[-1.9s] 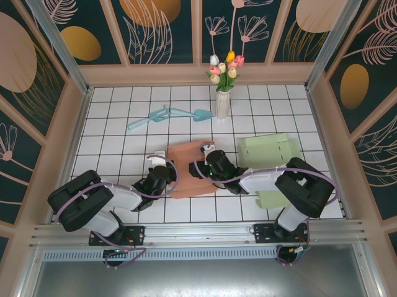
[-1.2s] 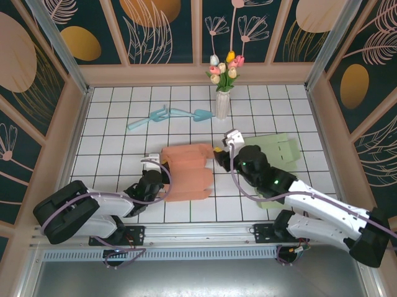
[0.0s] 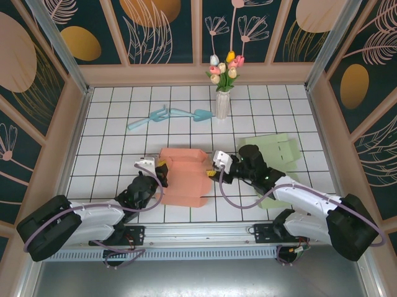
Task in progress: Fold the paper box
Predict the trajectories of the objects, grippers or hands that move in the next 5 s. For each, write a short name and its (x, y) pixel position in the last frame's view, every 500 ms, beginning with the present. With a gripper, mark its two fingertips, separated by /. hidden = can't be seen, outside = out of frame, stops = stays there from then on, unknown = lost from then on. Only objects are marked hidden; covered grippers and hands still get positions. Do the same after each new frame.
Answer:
pink paper box: (185, 177) (183, 176) (186, 169) (189, 163) (189, 162) (192, 160) (195, 160) (197, 163) (198, 167) (200, 171) (198, 179)
robot's left gripper: (165, 161)/(165, 161) (167, 161)/(167, 161) (167, 162)/(167, 162) (169, 159)/(169, 159) (169, 159)/(170, 159) (173, 160)/(173, 160) (176, 161)/(177, 161) (177, 160)/(177, 160) (177, 156)/(178, 156) (186, 154)/(186, 155) (191, 160)/(191, 160)
robot's right gripper: (207, 171)/(211, 161) (200, 170)/(204, 161) (200, 154)/(203, 151) (206, 143)/(206, 143) (203, 142)/(205, 141) (205, 140)/(209, 138) (207, 139)/(211, 138) (209, 141)/(215, 138) (220, 143)/(232, 139) (234, 147)/(247, 144) (229, 158)/(242, 155)

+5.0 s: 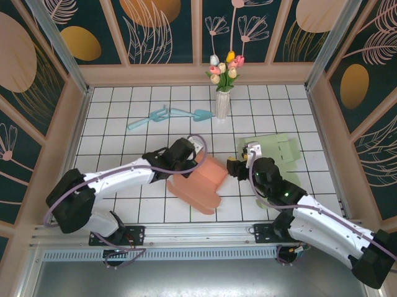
pink paper box: (198, 179) (201, 173) (205, 174) (206, 174) (209, 175) (204, 175) (200, 175) (200, 175) (204, 181) (205, 172) (198, 171)
robot's left gripper: (190, 160)/(191, 160) (195, 158)/(195, 159) (191, 160)/(195, 166) (194, 160)/(195, 162) (198, 155)/(199, 160) (204, 138)/(209, 147) (173, 134)/(195, 138) (172, 166)/(192, 155) (184, 160)/(190, 157) (197, 143)/(198, 143) (202, 153)/(202, 153)
robot's right gripper: (230, 158)/(242, 154) (237, 163)/(248, 161) (239, 163)/(249, 162) (240, 163)/(250, 162) (242, 163)/(253, 162) (245, 161)/(256, 161) (243, 163)/(254, 162) (241, 164)/(252, 163) (241, 164)/(252, 163) (235, 168)/(246, 167) (235, 162)/(247, 161)

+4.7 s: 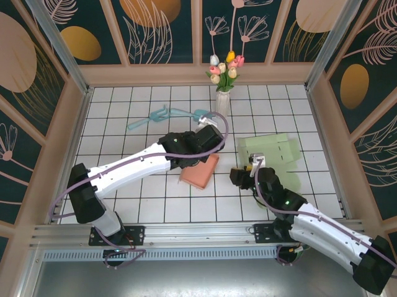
pink paper box: (200, 170) (197, 171) (195, 174) (193, 183) (187, 187) (177, 191) (169, 201) (170, 200) (177, 197) (184, 194) (192, 188)
robot's left gripper: (198, 141)/(199, 141) (202, 157)/(202, 157) (200, 161)/(200, 161) (196, 164)/(196, 164) (199, 165)/(199, 165) (203, 168)/(203, 169) (199, 167)/(199, 168) (166, 154)/(174, 176) (164, 167)/(166, 177) (175, 173)/(176, 173) (184, 170)/(184, 171)
robot's right gripper: (233, 169)/(244, 167) (235, 161)/(247, 159) (228, 154)/(239, 144) (219, 162)/(224, 149) (207, 175)/(209, 161) (203, 177)/(205, 163) (204, 177)/(205, 163) (208, 174)/(211, 159) (209, 176)/(210, 161) (207, 176)/(208, 161) (205, 177)/(206, 163)

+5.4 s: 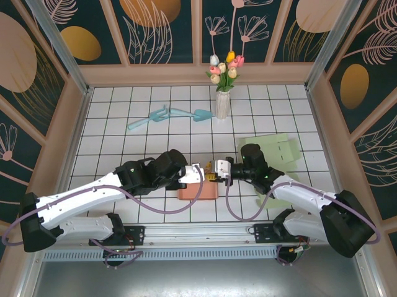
pink paper box: (198, 184) (196, 182) (198, 179) (198, 177) (198, 175) (199, 172) (203, 175) (203, 178) (201, 181) stops
robot's left gripper: (188, 169)/(188, 170) (189, 160)/(191, 168) (149, 114)/(173, 116) (165, 150)/(183, 147) (173, 162)/(186, 156) (178, 160)/(189, 153) (184, 164)/(191, 161) (184, 168)/(190, 165) (182, 167)/(189, 164) (181, 169)/(187, 166) (176, 172)/(185, 169)
robot's right gripper: (205, 175)/(205, 168) (207, 169)/(207, 169) (211, 167)/(211, 167) (211, 166)/(211, 166) (212, 165)/(212, 165) (213, 164)/(213, 164) (213, 168)/(214, 168) (216, 173)/(218, 159) (226, 174)/(229, 158) (219, 162)/(231, 158) (211, 176)/(225, 175)

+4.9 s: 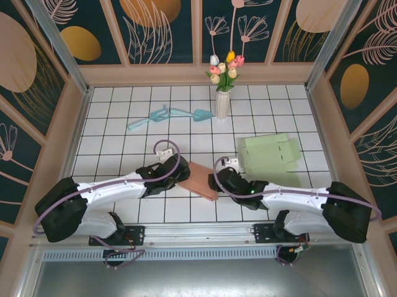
pink paper box: (200, 181) (197, 174) (196, 172) stops
robot's left gripper: (177, 171)/(185, 168) (163, 170)/(178, 166) (161, 170)/(177, 165) (168, 169)/(188, 165) (174, 173)/(193, 168) (172, 177)/(192, 170) (171, 181)/(190, 170) (173, 184)/(190, 173) (176, 186)/(190, 175) (180, 186)/(191, 177) (181, 185)/(193, 175)
robot's right gripper: (213, 175)/(227, 174) (206, 171)/(218, 171) (206, 165)/(217, 163) (206, 164)/(217, 163) (207, 164)/(218, 162) (205, 162)/(216, 161) stops

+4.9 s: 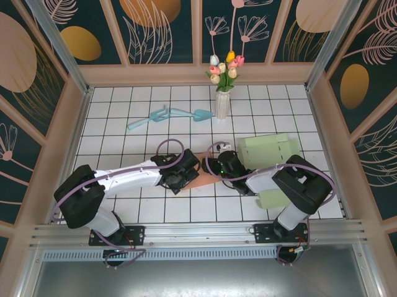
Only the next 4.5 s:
pink paper box: (198, 170) (198, 175) (196, 179) (191, 182) (197, 173) (199, 175) stops
robot's left gripper: (181, 186)/(193, 176) (181, 184)/(194, 174) (169, 180)/(183, 169) (174, 165)/(189, 156) (174, 157)/(192, 150) (166, 171)/(184, 165) (174, 178)/(193, 172) (172, 181)/(192, 172) (181, 187)/(200, 178) (174, 175)/(196, 167)
robot's right gripper: (205, 160)/(214, 160) (205, 160)/(215, 161) (203, 172)/(212, 172) (203, 176)/(211, 177) (214, 169)/(223, 172) (217, 171)/(227, 173) (213, 172)/(222, 174) stops

